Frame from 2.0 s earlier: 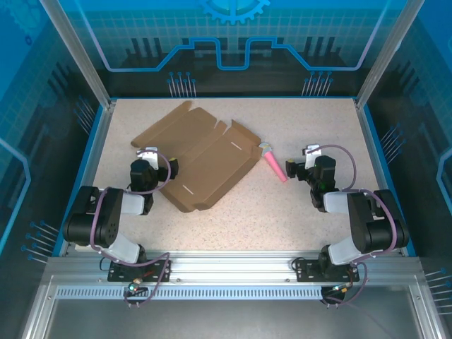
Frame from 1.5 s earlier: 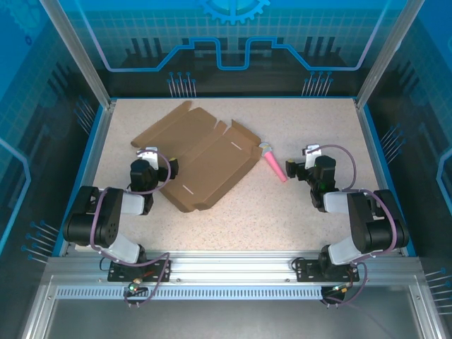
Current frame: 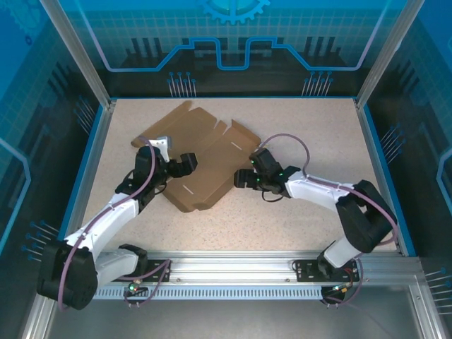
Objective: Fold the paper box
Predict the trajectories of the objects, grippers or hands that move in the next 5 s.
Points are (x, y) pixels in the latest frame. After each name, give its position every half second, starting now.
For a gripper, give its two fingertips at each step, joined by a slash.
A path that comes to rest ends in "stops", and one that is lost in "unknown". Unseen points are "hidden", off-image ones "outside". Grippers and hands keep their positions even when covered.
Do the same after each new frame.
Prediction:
brown cardboard box blank: (197, 155) (197, 155) (197, 155) (196, 154) (201, 148) (223, 142) (220, 154) (220, 157) (223, 157) (227, 158) (230, 158)
robot's left gripper: (172, 159)/(193, 156) (172, 159)/(194, 157) (172, 160)/(194, 158) (172, 161)/(194, 158) (169, 146)/(190, 145) (181, 89)/(204, 107) (202, 85)/(215, 109) (215, 94)/(218, 102) (212, 99)/(212, 100) (207, 99)/(208, 99) (207, 98)/(207, 99)
robot's right gripper: (239, 179)/(258, 181) (235, 177)/(247, 180) (235, 175)/(243, 178) (241, 167)/(243, 168) (254, 138)/(255, 137) (275, 119)/(275, 119) (270, 127)/(270, 126) (270, 125)/(270, 125) (270, 123)/(272, 119) (272, 123)/(276, 115) (272, 119)/(273, 118)

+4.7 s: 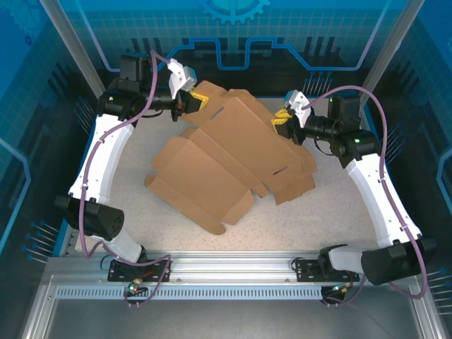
brown cardboard box blank: (229, 158) (228, 158) (224, 158) (225, 157) (231, 159) (237, 159) (236, 162) (229, 172) (226, 177) (225, 174) (224, 173)
robot's left gripper: (207, 99)/(208, 99) (206, 97)/(206, 98) (204, 97)/(204, 97) (203, 97)/(203, 97) (203, 100)/(204, 101) (192, 96)/(200, 102) (169, 127)/(179, 129) (220, 168)/(227, 170) (224, 176)/(228, 177) (222, 181)/(226, 182) (226, 178)/(230, 178)
robot's right gripper: (272, 122)/(275, 117) (270, 119)/(270, 118) (260, 116)/(261, 116) (259, 117)/(259, 117) (268, 118)/(269, 118) (274, 123)/(274, 123) (268, 125)/(268, 125) (259, 134)/(259, 134) (256, 138)/(257, 138) (257, 135)/(257, 135) (253, 135)/(253, 135)

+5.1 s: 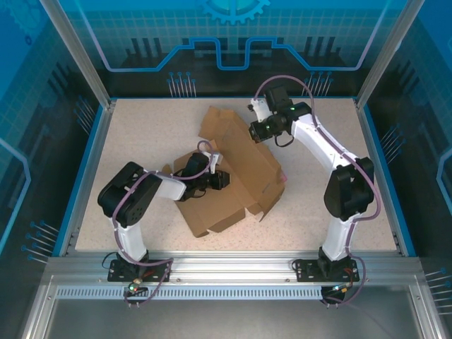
brown cardboard box blank: (224, 173) (220, 177) (220, 177) (226, 178) (233, 178) stops
robot's left gripper: (226, 178)/(230, 178) (226, 177)/(230, 177) (226, 177)/(230, 177) (219, 168)/(227, 169) (188, 156)/(207, 158) (177, 152)/(198, 150) (185, 144)/(204, 143) (194, 130)/(209, 128) (198, 122)/(212, 121) (206, 122)/(215, 120) (216, 122)/(222, 122)
robot's right gripper: (251, 135)/(252, 135) (231, 142)/(231, 142) (229, 142)/(229, 142) (240, 138)/(240, 138) (247, 134)/(247, 134) stops

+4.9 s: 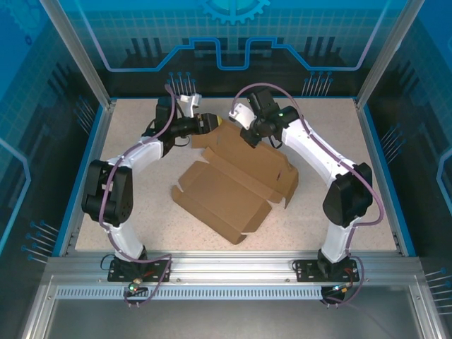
robot's left gripper: (215, 121)/(221, 120) (220, 127)/(227, 125) (219, 127)/(226, 125) (195, 150)/(208, 150) (197, 158)/(210, 157) (206, 154)/(216, 153) (218, 162)/(227, 163) (217, 159)/(227, 161) (190, 149)/(200, 147) (171, 146)/(183, 141) (164, 147)/(175, 140)
robot's right gripper: (245, 133)/(245, 133) (243, 132)/(244, 132) (244, 132)/(244, 132) (249, 132)/(249, 132) (248, 132)/(248, 132) (248, 132)/(248, 132) (248, 133)/(248, 133) (249, 134)/(249, 133) (243, 131)/(244, 131) (237, 133)/(237, 133) (235, 131)/(235, 130)

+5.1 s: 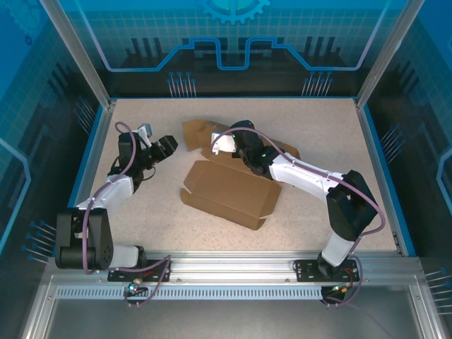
brown cardboard box blank: (237, 174) (232, 174) (229, 177) (228, 178) (228, 178) (228, 178) stops
robot's left gripper: (164, 147)/(175, 140) (162, 146)/(174, 139) (158, 147)/(171, 140) (146, 145)/(159, 136) (146, 149)/(159, 139) (155, 143)/(165, 135) (163, 144)/(172, 136) (166, 139)/(175, 132) (173, 147)/(181, 140) (178, 150)/(186, 145) (178, 155)/(187, 150)
robot's right gripper: (236, 132)/(236, 132) (230, 133)/(230, 133) (227, 138)/(227, 138) (226, 140)/(226, 139) (227, 140)/(227, 139) (227, 138)/(227, 138) (224, 139)/(224, 138) (223, 137)/(223, 137) stops

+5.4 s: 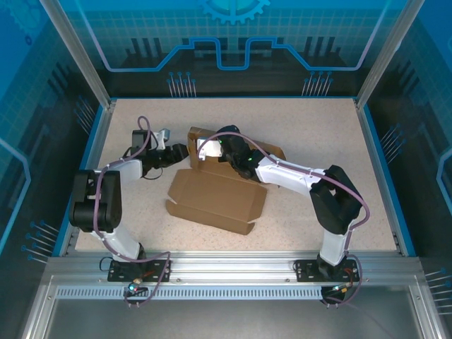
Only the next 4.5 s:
robot's left gripper: (180, 156)/(189, 152) (185, 154)/(195, 151) (188, 148)/(197, 147) (188, 144)/(196, 145) (189, 143)/(194, 143) (188, 142)/(191, 142) (188, 141)/(191, 141) (183, 143)/(191, 142) (186, 142)/(189, 142) (179, 145)/(188, 144)

